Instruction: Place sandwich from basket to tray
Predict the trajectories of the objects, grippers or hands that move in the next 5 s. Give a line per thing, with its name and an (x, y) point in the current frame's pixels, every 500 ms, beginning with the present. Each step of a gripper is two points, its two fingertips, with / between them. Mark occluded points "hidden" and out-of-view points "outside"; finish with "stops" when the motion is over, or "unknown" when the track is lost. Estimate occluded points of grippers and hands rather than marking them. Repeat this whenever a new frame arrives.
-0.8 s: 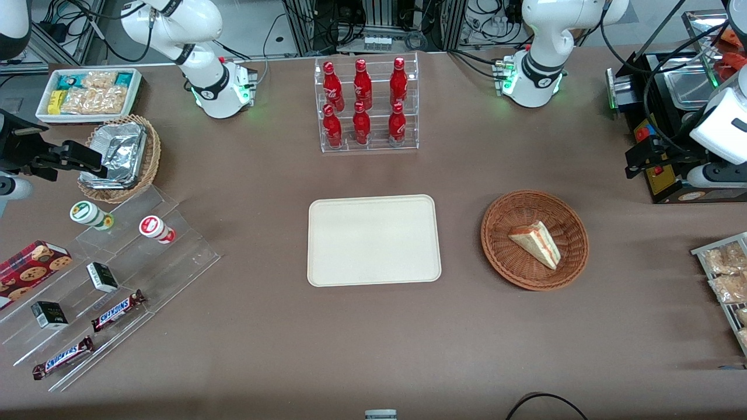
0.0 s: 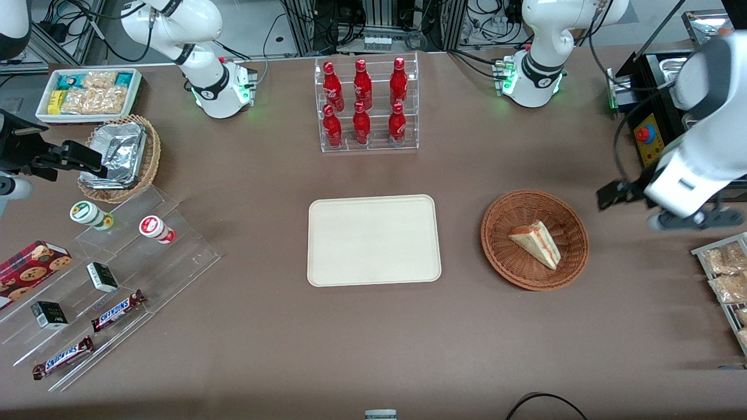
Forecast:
triangular sandwich: (537, 244) (537, 244) (537, 244) (537, 245) (536, 246) (533, 235) (465, 240) (407, 240) (365, 239) stops
gripper: (602, 205)/(646, 203) (550, 238)/(582, 226) (534, 239)/(556, 218) (526, 246)/(545, 226) (527, 246)/(538, 235) (535, 226)/(540, 222) (455, 220)/(462, 218) (381, 219)/(388, 218) (363, 221)/(369, 221) (366, 224)/(372, 225) (359, 225)/(374, 226)

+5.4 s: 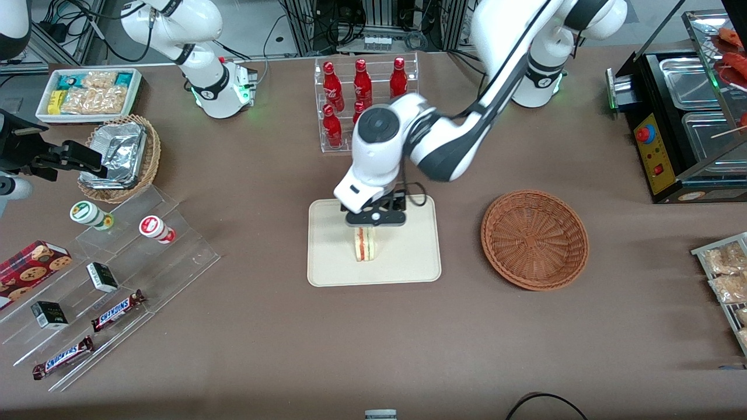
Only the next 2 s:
gripper: (356, 215)/(391, 214) (438, 222)/(477, 209) (545, 191)/(588, 177) (590, 176)/(637, 172) (620, 170)/(668, 169)

